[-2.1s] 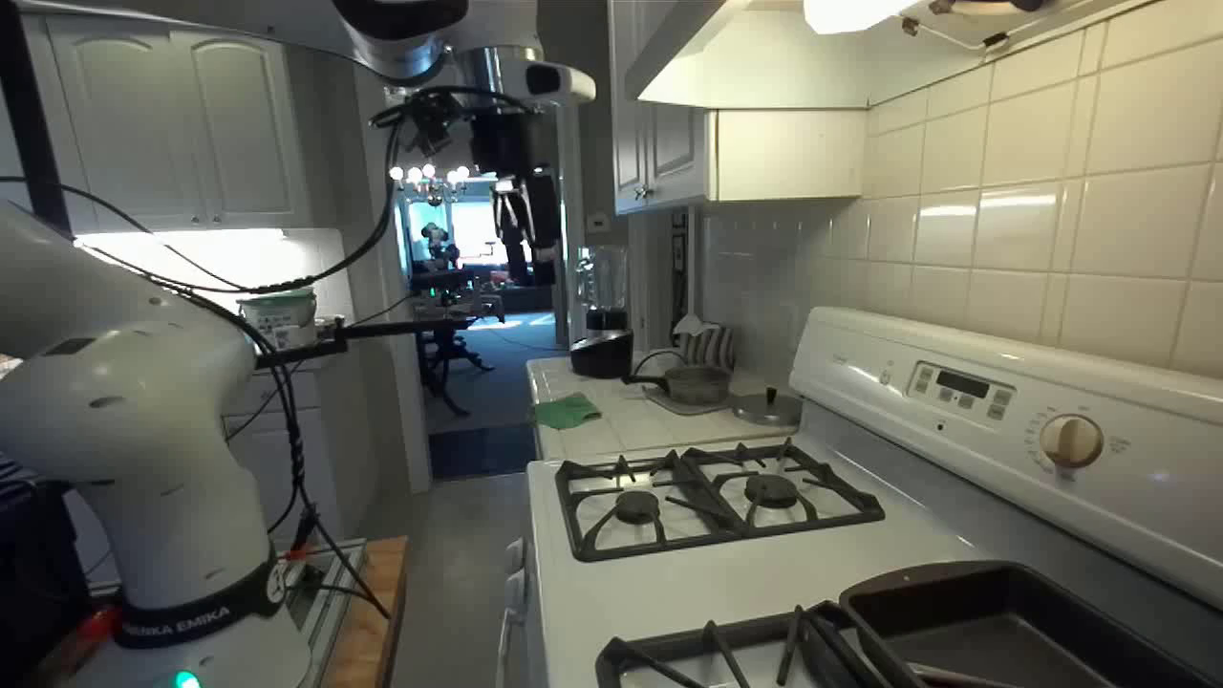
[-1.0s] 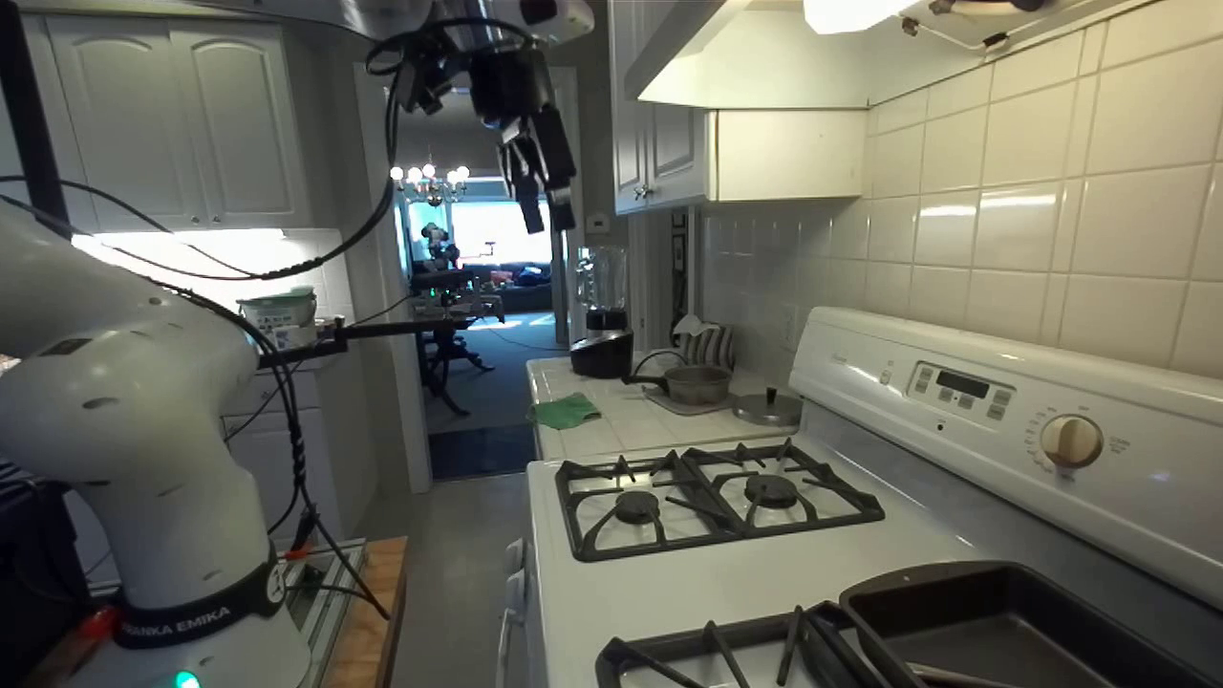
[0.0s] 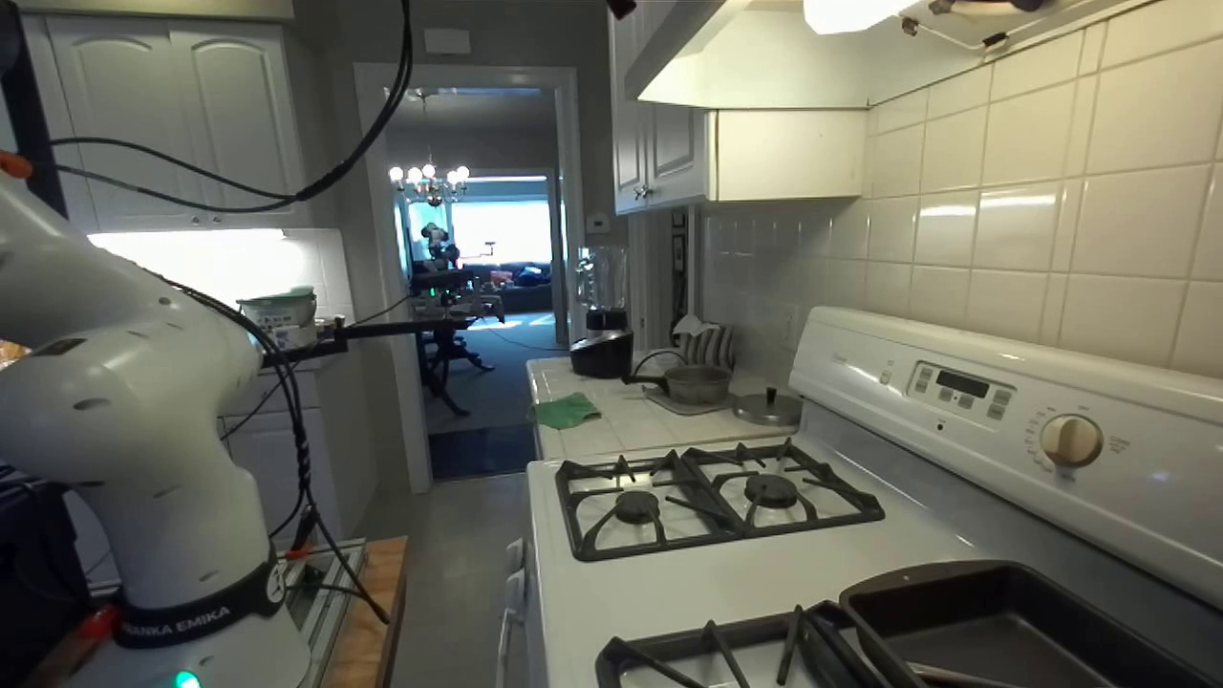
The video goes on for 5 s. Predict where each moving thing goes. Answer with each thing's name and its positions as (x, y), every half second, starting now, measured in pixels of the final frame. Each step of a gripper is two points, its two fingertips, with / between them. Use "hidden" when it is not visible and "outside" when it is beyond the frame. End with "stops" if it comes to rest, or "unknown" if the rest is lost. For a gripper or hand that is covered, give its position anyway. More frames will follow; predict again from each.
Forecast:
gripper: outside/(635, 7) outside outside outside outside outside outside outside outside outside outside

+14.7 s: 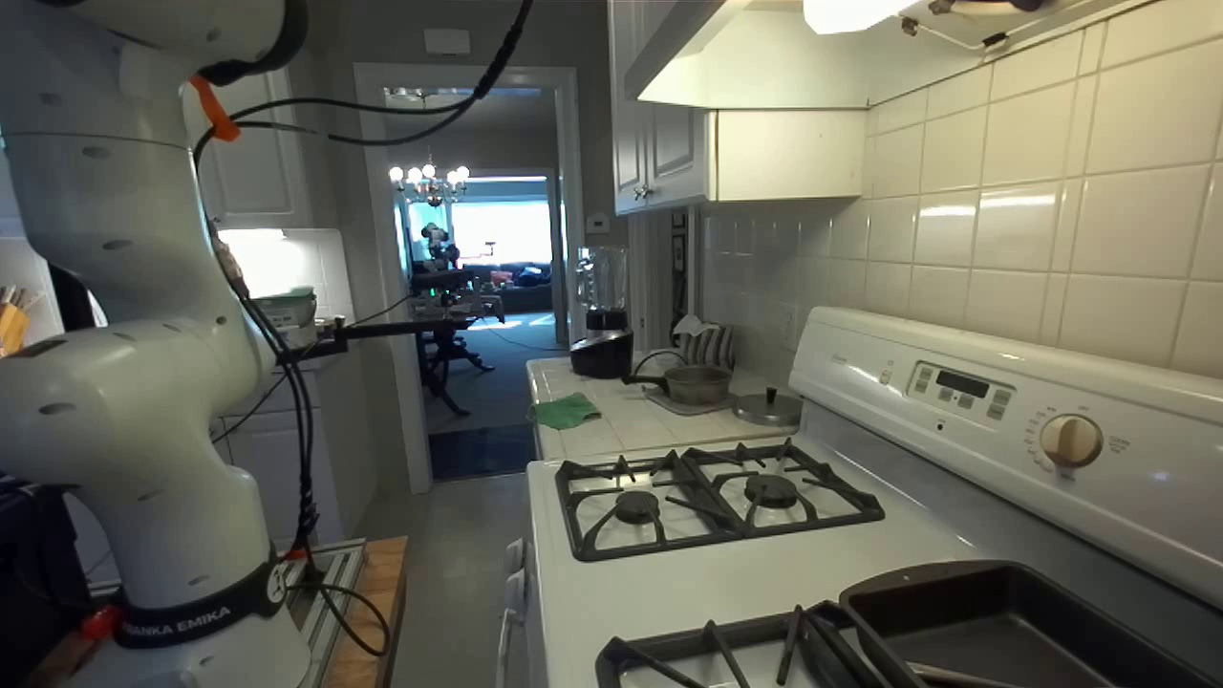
blue towel: hidden hidden hidden hidden hidden (722, 42) (706, 67) (698, 90) (711, 113) (738, 132) (761, 147)
gripper: outside outside outside outside outside outside outside outside (730, 4)/(725, 7) (761, 26)/(755, 30) (789, 61)/(783, 65)

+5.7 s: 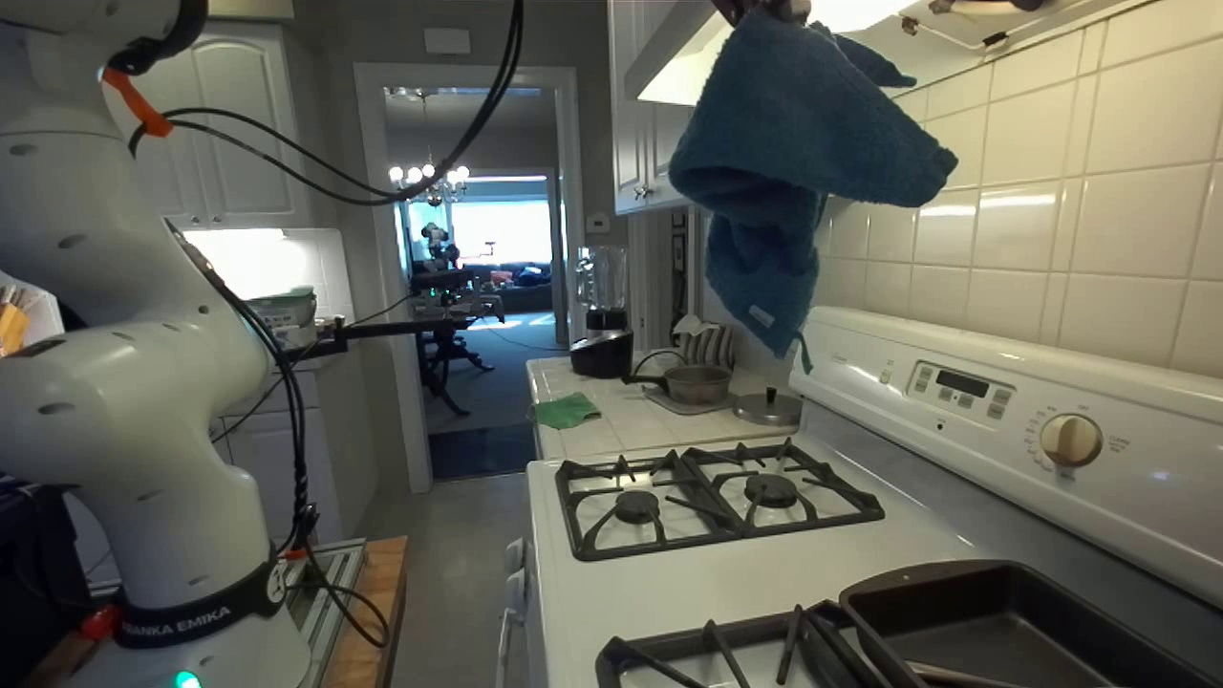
blue towel: (789, 166) (724, 139) (704, 128) (695, 131) (679, 147) (648, 169) (625, 198) (608, 227) (606, 254) (619, 277) (629, 309)
gripper: (799, 69)/(793, 73) (738, 49)/(733, 53) (715, 21)/(711, 26) (715, 23)/(711, 27) (700, 57)/(697, 61) (672, 88)/(669, 91) (648, 133)/(645, 135) (627, 164)/(624, 165) (626, 193)/(623, 194) (648, 218)/(645, 219) (641, 251)/(637, 251)

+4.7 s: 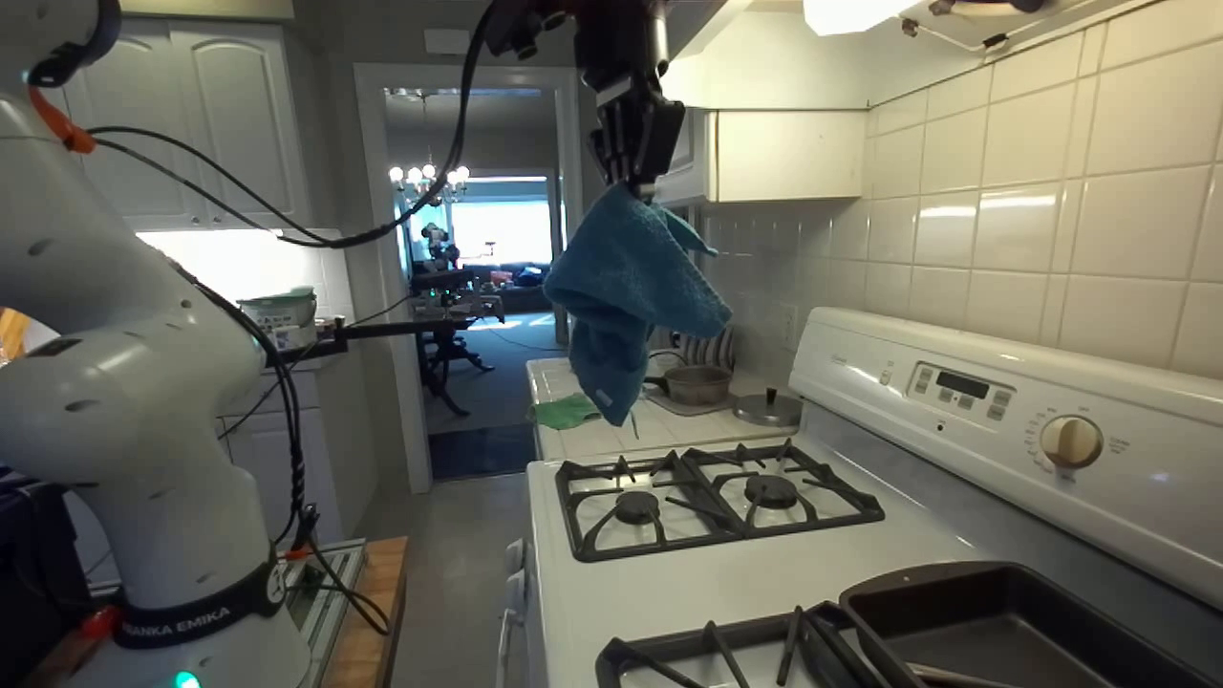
blue towel: (625, 289) (632, 326) (657, 365) (677, 413) (697, 462) (705, 482) (705, 482) (704, 480) (732, 475) (769, 469) (801, 464)
gripper: (645, 229)/(641, 229) (648, 266)/(644, 266) (669, 301)/(664, 301) (690, 348)/(684, 348) (709, 395)/(703, 395) (716, 415)/(710, 415) (716, 416)/(710, 416) (716, 416)/(710, 416) (728, 409)/(722, 409) (782, 393)/(776, 394) (811, 398)/(805, 399)

